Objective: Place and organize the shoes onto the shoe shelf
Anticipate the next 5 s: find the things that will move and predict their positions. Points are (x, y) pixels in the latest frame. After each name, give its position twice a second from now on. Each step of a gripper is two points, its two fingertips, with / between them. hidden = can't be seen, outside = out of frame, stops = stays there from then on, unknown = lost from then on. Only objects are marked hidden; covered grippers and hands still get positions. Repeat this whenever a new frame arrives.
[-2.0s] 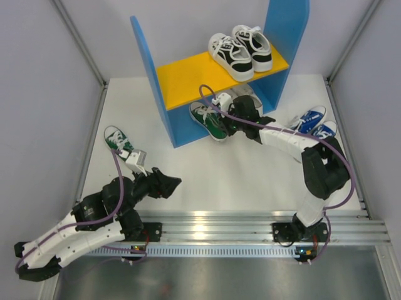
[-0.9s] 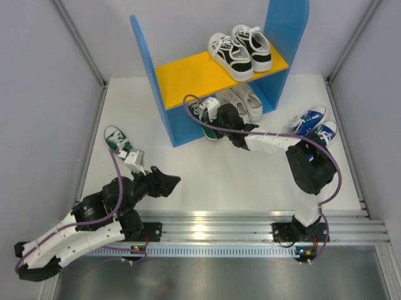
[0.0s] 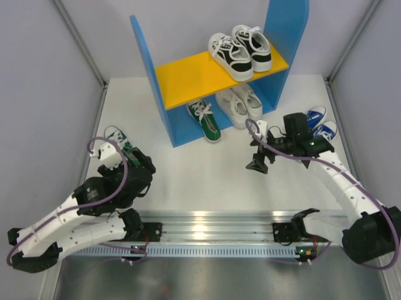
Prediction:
green sneaker: (123, 148) (123, 148) (123, 148) (125, 148) (154, 166) (179, 185) (195, 161) (196, 146) (189, 137) (190, 130) (190, 129)
robot's left gripper: (127, 169)/(148, 158) (113, 163)/(124, 149) (122, 156)/(129, 146) (126, 152)/(126, 152) (154, 172)/(154, 171) (178, 191)/(179, 190) (193, 167)/(194, 167) (196, 152)/(197, 152) (189, 140)/(190, 140) (191, 134)/(192, 133) (187, 135)/(198, 131)
robot's right gripper: (246, 167)/(250, 145) (253, 167)/(258, 146) (253, 168)/(258, 147) (253, 168)/(258, 147) (255, 167)/(260, 146) stops

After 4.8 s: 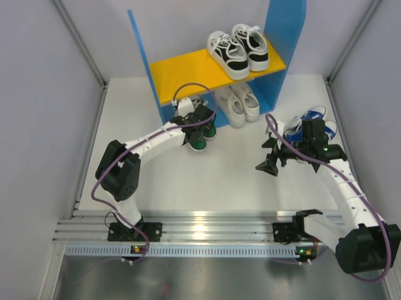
green sneaker: (190, 127) (190, 131) (189, 132) (189, 132) (189, 131) (185, 127) (183, 123) stops
robot's left gripper: (187, 135)/(197, 131) (190, 138)/(204, 135) (139, 137)/(161, 139) (127, 153)/(149, 153) (123, 152)/(146, 153) stops
robot's right gripper: (256, 167)/(262, 146) (255, 177)/(256, 154) (213, 171)/(213, 150) (198, 157)/(200, 146) (196, 149)/(196, 149) (187, 137)/(187, 136) (186, 134)/(187, 133) (186, 128)/(186, 128) (185, 134)/(190, 124) (185, 143)/(192, 124) (202, 155)/(201, 135)

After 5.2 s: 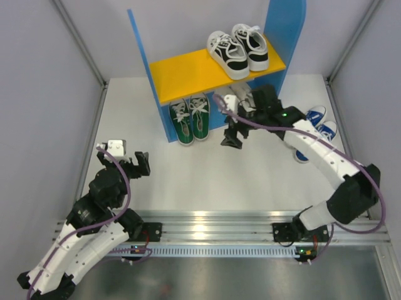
blue sneaker: (316, 142) (316, 142) (316, 142) (316, 142) (314, 138) (311, 121) (257, 145) (239, 151) (237, 155) (231, 157) (224, 156)
robot's left gripper: (124, 153)/(146, 153) (125, 152)/(148, 153) (126, 152)/(149, 154) (126, 152)/(149, 154) (126, 152)/(149, 154) (149, 151)/(168, 154) (201, 160)/(211, 162) (213, 158)/(221, 162) (214, 154)/(222, 154) (210, 154)/(213, 152) (201, 156)/(203, 153)
robot's right gripper: (221, 144)/(224, 123) (274, 131)/(290, 124) (310, 129)/(330, 135) (315, 141)/(331, 147) (318, 152)/(318, 152) (334, 131)/(334, 131) (270, 146)/(270, 145) (254, 151)/(254, 151) (253, 155)/(253, 154) (250, 165)/(255, 145) (253, 179)/(258, 155)

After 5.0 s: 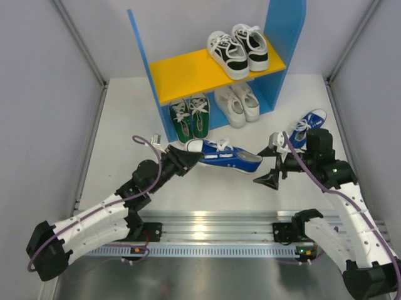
blue sneaker: (224, 156) (224, 156) (224, 156) (225, 155) (226, 148) (222, 122) (206, 76) (193, 69) (197, 66) (194, 67) (194, 67)
robot's left gripper: (201, 156)/(203, 153) (201, 156)/(203, 153) (203, 156)/(204, 153) (203, 156)/(205, 152) (199, 155)/(202, 147) (177, 149)/(186, 144) (156, 158)/(168, 155) (151, 161)/(162, 158) (152, 164)/(163, 160) stops
robot's right gripper: (253, 179)/(258, 155) (251, 171)/(254, 150) (247, 171)/(249, 152) (246, 158)/(246, 157) (249, 155)/(249, 154) (252, 132)/(253, 131) (229, 83)/(229, 82) (200, 74)/(201, 74) (206, 73)/(207, 73) (197, 77)/(199, 76) (192, 75)/(217, 61)

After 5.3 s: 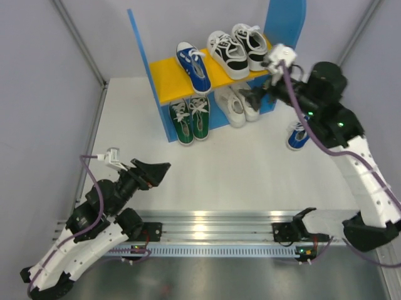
blue sneaker: (306, 129) (305, 129) (304, 129) (300, 126) (291, 122) (281, 125) (277, 124) (277, 125) (261, 125) (232, 123) (205, 87)
robot's left gripper: (156, 167)/(169, 163) (170, 174)/(185, 173) (174, 175)/(187, 174) (191, 176)/(205, 177) (241, 160)/(255, 160) (266, 153)/(280, 152) (263, 145)/(277, 143) (266, 138)/(269, 137) (243, 151)/(247, 150) (216, 143)/(219, 143) (199, 113)/(203, 112)
robot's right gripper: (237, 89)/(258, 64) (306, 131)/(324, 135) (304, 133)/(313, 138) (304, 136)/(305, 136) (295, 133)/(295, 133) (283, 133)/(284, 133) (281, 133)/(281, 134) (279, 134)/(279, 134) (272, 133)/(287, 131) (291, 136)/(310, 129) (298, 136)/(316, 133)

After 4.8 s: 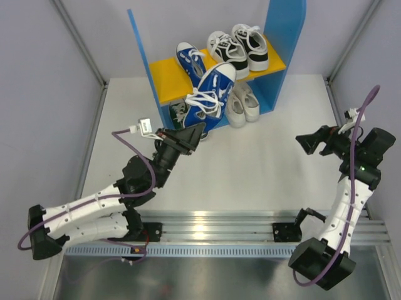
blue sneaker: (210, 98) (199, 71) (179, 65) (173, 68) (171, 70) (172, 73) (171, 75) stops
robot's left gripper: (200, 123)/(204, 122) (198, 100)/(202, 97) (186, 85)/(189, 80) (181, 85)/(183, 80) (180, 85)/(181, 79) (184, 89)/(186, 72) (186, 93)/(188, 74) (185, 104)/(188, 84) (180, 110)/(183, 92) (153, 119)/(166, 108) (143, 123)/(168, 122)
robot's right gripper: (298, 136)/(316, 132) (299, 137)/(317, 134) (301, 138)/(319, 135) (302, 139)/(320, 136) (303, 139)/(320, 136) stops

